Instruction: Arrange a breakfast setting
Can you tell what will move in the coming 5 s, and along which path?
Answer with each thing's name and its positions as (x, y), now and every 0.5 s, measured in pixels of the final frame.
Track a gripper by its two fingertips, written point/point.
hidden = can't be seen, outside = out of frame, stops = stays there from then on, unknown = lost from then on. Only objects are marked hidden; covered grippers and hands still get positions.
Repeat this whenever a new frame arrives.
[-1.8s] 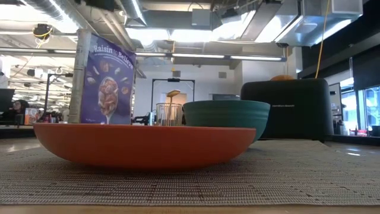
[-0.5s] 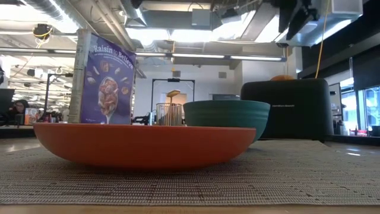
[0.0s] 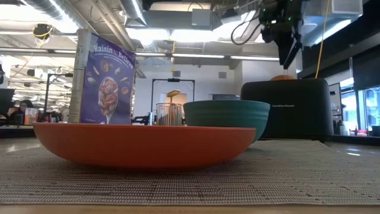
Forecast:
brown bagel: (283, 89) (283, 89) (282, 88) (273, 69) (250, 35) (224, 12) hidden hidden hidden hidden hidden
robot's left gripper: outside outside (179, 0)/outside (178, 4)/outside (176, 11)/(182, 1) outside outside outside outside outside outside
robot's right gripper: (281, 66)/(285, 69) (276, 75)/(277, 77) (278, 79)/(278, 80) (278, 57)/(278, 57) (251, 17)/(251, 17) outside outside outside outside outside outside

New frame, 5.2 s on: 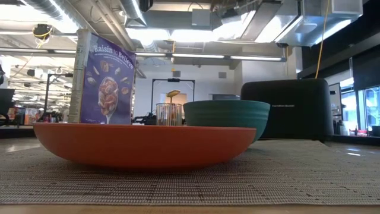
brown bagel: hidden hidden hidden hidden (210, 0) (206, 16) (198, 48) (187, 97) hidden hidden hidden
orange plate: (144, 145) (144, 145) (144, 145) (144, 145) (144, 145) (144, 145) (144, 145) (144, 145) (151, 145) (157, 146) (157, 146)
robot's left gripper: outside outside outside outside (167, 7)/outside (146, 17)/outside (130, 29)/(130, 12) (126, 36)/(121, 18) (116, 36)/(112, 16) (67, 33)/(64, 7) outside
robot's right gripper: outside outside outside outside outside (224, 23)/(224, 24) (206, 25)/(206, 26) (205, 89)/(207, 91) (213, 112)/(225, 124) (216, 81)/(239, 107) (207, 21)/(221, 44)

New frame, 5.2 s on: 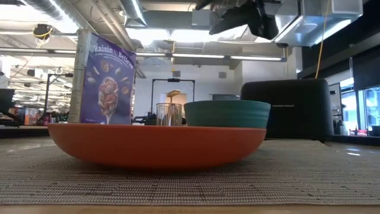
robot's right gripper: (199, 11)/(211, 33) (194, 18)/(204, 38) (193, 20)/(202, 39) (193, 18)/(201, 38) (193, 18)/(201, 38) (193, 18)/(201, 38) (193, 18)/(201, 38) outside/(185, 11) outside outside outside

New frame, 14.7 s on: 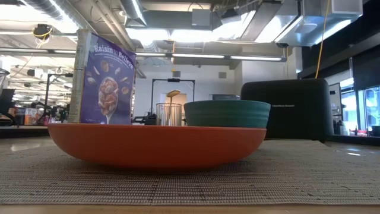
red apple: hidden hidden hidden hidden (157, 6) (146, 29) (127, 67) (111, 99) (108, 103) stops
robot's right gripper: outside outside outside outside outside (142, 2)/(142, 2) (115, 46)/(115, 46) (114, 65)/(117, 69) (119, 22)/(131, 45) outside/(217, 24) outside

